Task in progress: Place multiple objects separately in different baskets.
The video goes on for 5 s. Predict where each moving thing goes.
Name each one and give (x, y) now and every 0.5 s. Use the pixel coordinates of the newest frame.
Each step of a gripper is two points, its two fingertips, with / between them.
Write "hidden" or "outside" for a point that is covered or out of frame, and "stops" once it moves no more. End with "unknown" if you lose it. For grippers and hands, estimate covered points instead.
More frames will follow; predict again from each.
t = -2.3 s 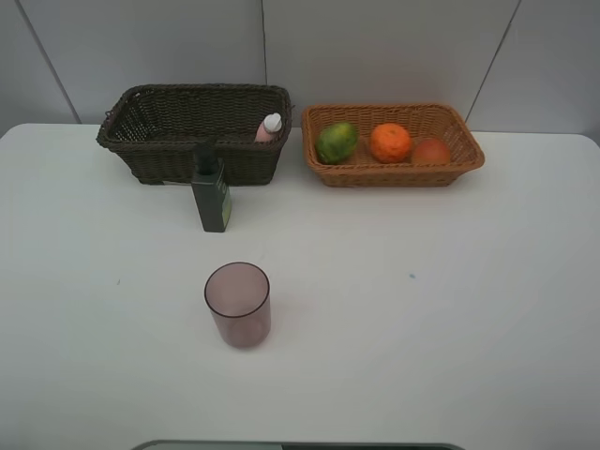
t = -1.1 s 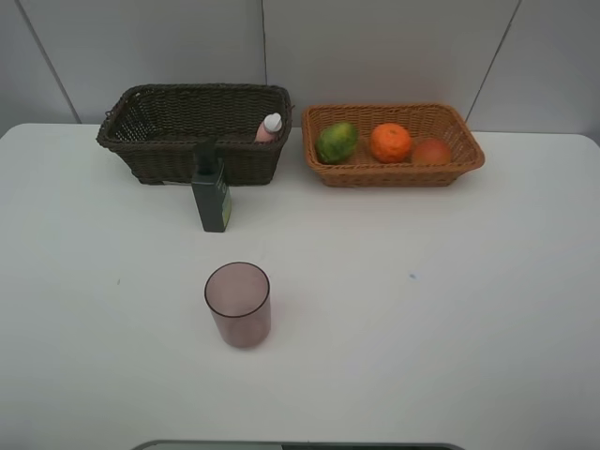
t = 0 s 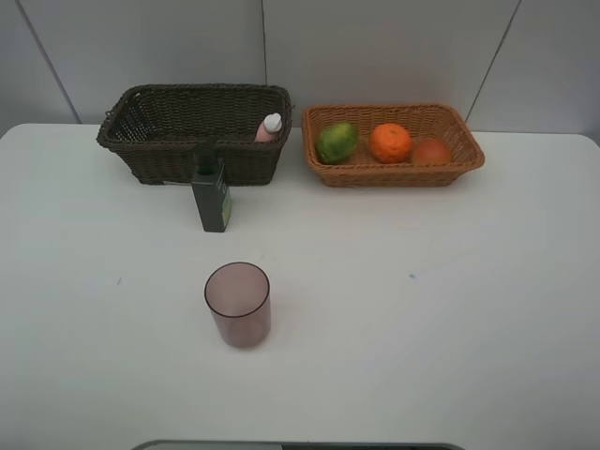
translucent pink cup: (238, 305) (238, 305) (238, 305) (238, 305) (238, 305) (238, 305) (238, 305) (239, 305) (240, 305) (232, 295) (217, 237)
black robot gripper: outside outside outside outside (47, 176)/(122, 192) (108, 206)/(164, 222) (180, 242)/(213, 258) (222, 272)/(242, 287) (227, 295)/(246, 307) (225, 296)/(256, 306) (203, 232)/(231, 236)

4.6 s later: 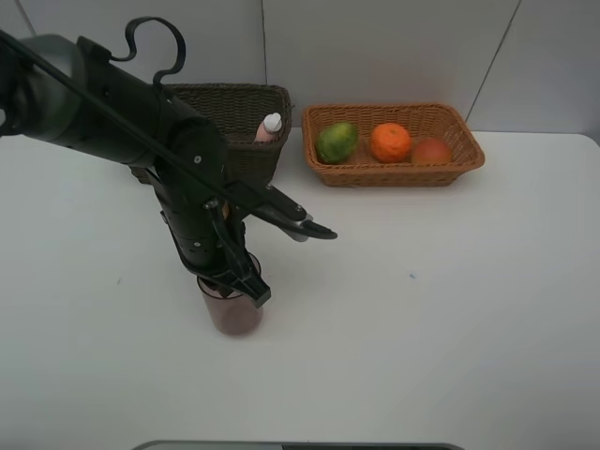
translucent pink cup: (231, 293) (215, 229) (200, 164) (171, 86) (179, 100) (176, 121) stops
black robot gripper: (225, 296)/(258, 306) (200, 223)/(228, 226) (175, 150)/(198, 147) (143, 87)/(164, 78) (156, 104)/(174, 97) (157, 125)/(174, 118) (134, 99)/(172, 98) (119, 84)/(174, 86) (127, 97)/(189, 93) (143, 130)/(209, 123) (167, 166)/(229, 161)

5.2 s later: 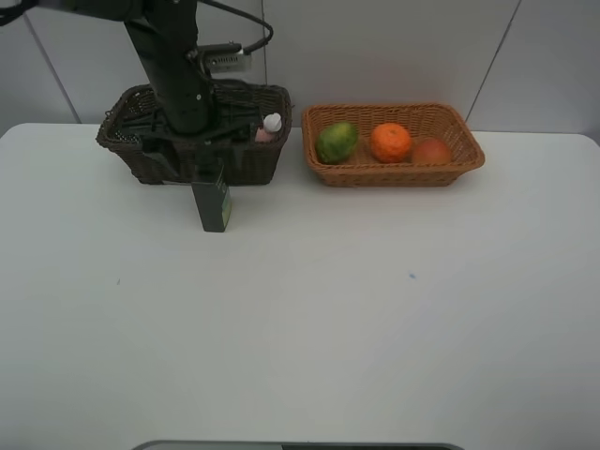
dark green pump bottle: (212, 189) (212, 189) (212, 184) (213, 178) (201, 154) (178, 110) (167, 57) (213, 89) (221, 114) stops
black robot gripper: (175, 176)/(235, 171) (188, 190)/(232, 184) (191, 184)/(231, 180) (195, 178)/(230, 175) (182, 153)/(219, 150) (152, 105)/(197, 104) (139, 51)/(184, 50) (196, 89)/(226, 87) (201, 110)/(234, 106) (166, 83)/(223, 83) (59, 44)/(141, 54)

